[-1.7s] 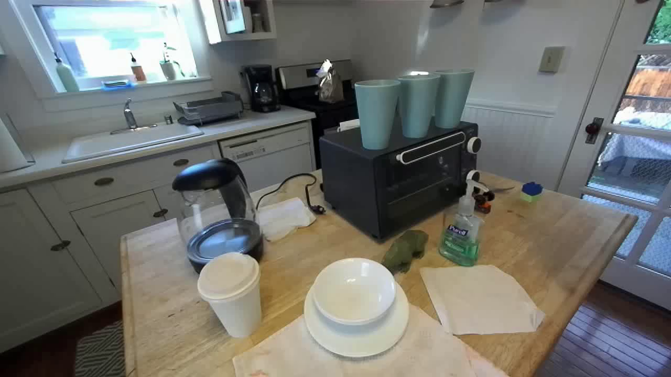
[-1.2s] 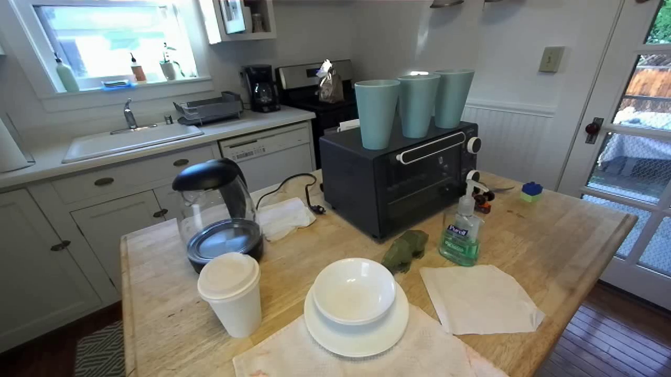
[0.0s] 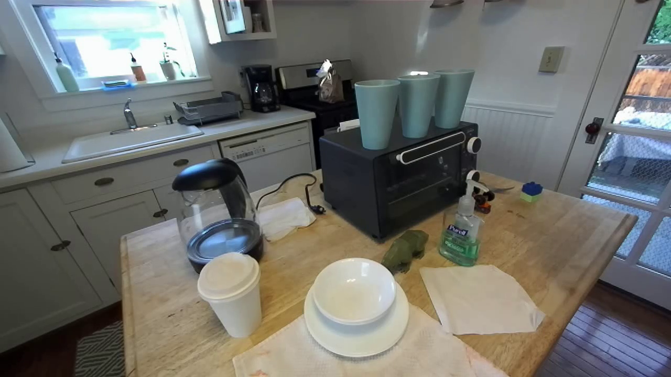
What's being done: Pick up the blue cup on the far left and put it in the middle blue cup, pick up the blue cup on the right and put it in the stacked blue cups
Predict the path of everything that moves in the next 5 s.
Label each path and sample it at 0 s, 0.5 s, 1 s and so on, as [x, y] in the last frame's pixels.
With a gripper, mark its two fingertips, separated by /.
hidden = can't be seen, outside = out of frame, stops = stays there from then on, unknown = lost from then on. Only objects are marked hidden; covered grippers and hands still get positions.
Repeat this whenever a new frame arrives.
gripper: outside outside outside/[668, 140] [608, 113]/[559, 123] [543, 103]/[490, 110] [492, 100]/[442, 104] [489, 99]/[439, 103] [464, 92]/[417, 89] [442, 96]/[396, 89] [440, 85]/[396, 74] [439, 88]/[395, 74]

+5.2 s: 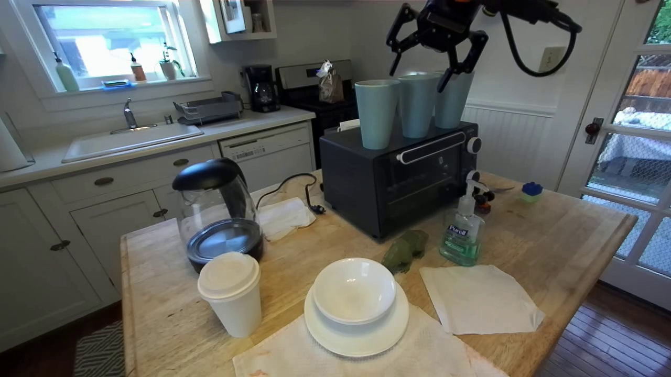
light blue cup: [376, 113] [376, 113] [376, 113] [376, 113] [376, 113] [375, 112] [372, 103] [376, 81] [379, 59] [382, 53] [381, 51]
gripper: [437, 90]/[393, 75] [431, 93]/[388, 76] [423, 97]/[381, 81] [418, 103]/[377, 87] [408, 108]/[380, 97] [395, 105]/[389, 103] [393, 104]/[391, 103] [391, 90]/[389, 89] [403, 59]/[401, 58] [407, 48]/[404, 47] [407, 48]/[405, 47]

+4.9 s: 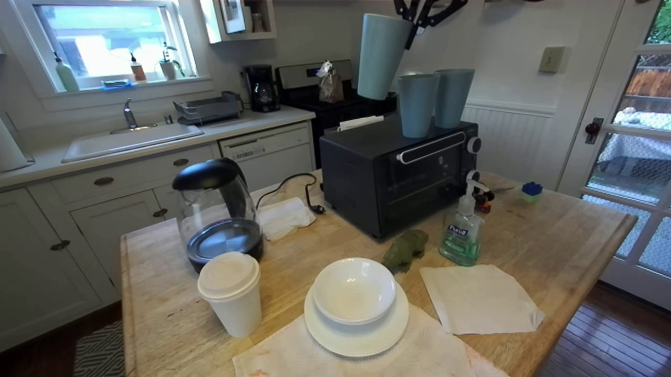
light blue cup: [382, 54] [380, 40] [392, 29] [406, 20] [421, 16] [425, 24] [425, 32] [424, 40] [424, 48] [425, 57] [423, 71]
gripper: [407, 48]/[404, 48] [406, 34]/[404, 33] [410, 6]/[407, 5] [432, 3]/[430, 2] outside [449, 6]/[447, 5] [447, 16]/[445, 15] [445, 24]/[443, 24] [445, 33]/[443, 33] [447, 39]/[445, 39] [454, 45]/[438, 45]

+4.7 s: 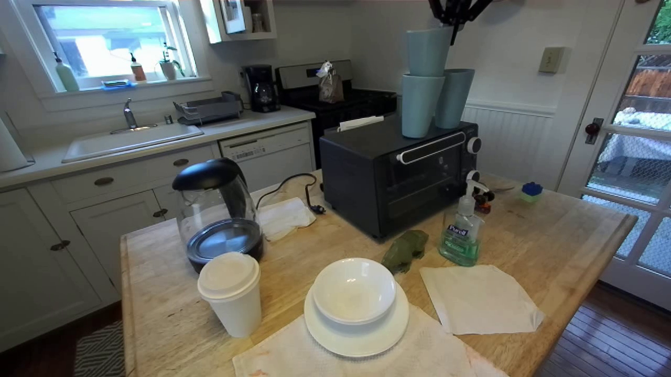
light blue cup: [426, 62] [421, 80] [416, 97] stops
light blue cup: [451, 97] [451, 97] [451, 97] [451, 97] [451, 97] [451, 97] [451, 97] [452, 97] [453, 97] [455, 96] [457, 78]
gripper: [449, 44]/[445, 44] [457, 41]/[430, 39] [463, 28]/[422, 25] [470, 24]/[429, 20] [475, 12]/[433, 7] [495, 36]/[453, 34] [511, 63]/[469, 62] [503, 77]/[462, 75] [488, 86]/[468, 84] [477, 82]/[476, 81] [481, 67]/[479, 67]

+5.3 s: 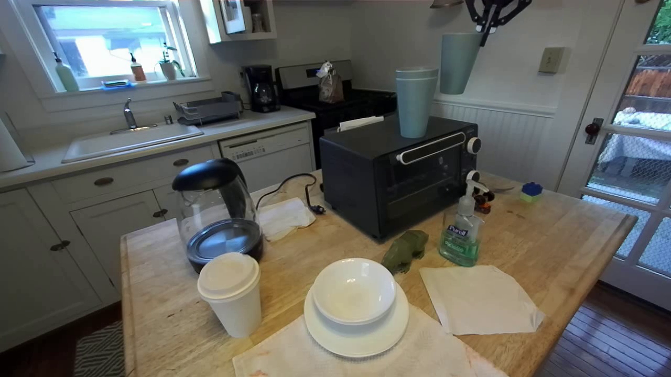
light blue cup: [457, 62] [441, 26] [426, 18] [421, 22] [425, 31] [427, 40] [427, 50] [424, 56] [420, 63] [417, 83] [416, 92]
gripper: [482, 45]/[481, 45] [470, 8]/[469, 7] outside [452, 4]/[450, 3] [452, 15]/[450, 14] [454, 26]/[453, 26] [453, 36]/[451, 36] [450, 43]/[449, 43] [444, 48]/[442, 48] [449, 49]/[428, 46] [448, 31]/[409, 20]

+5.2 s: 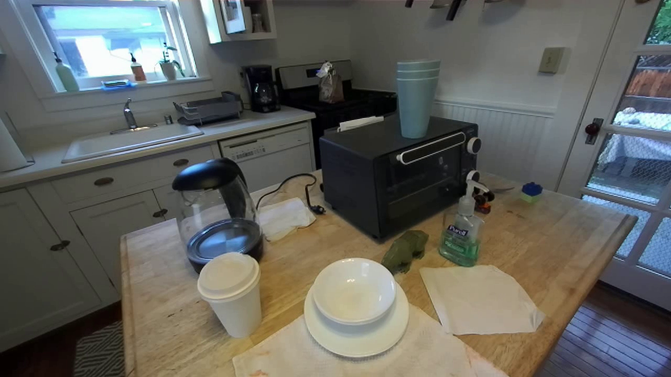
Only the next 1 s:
gripper: [450, 19]/[411, 7] [468, 2]/outside outside

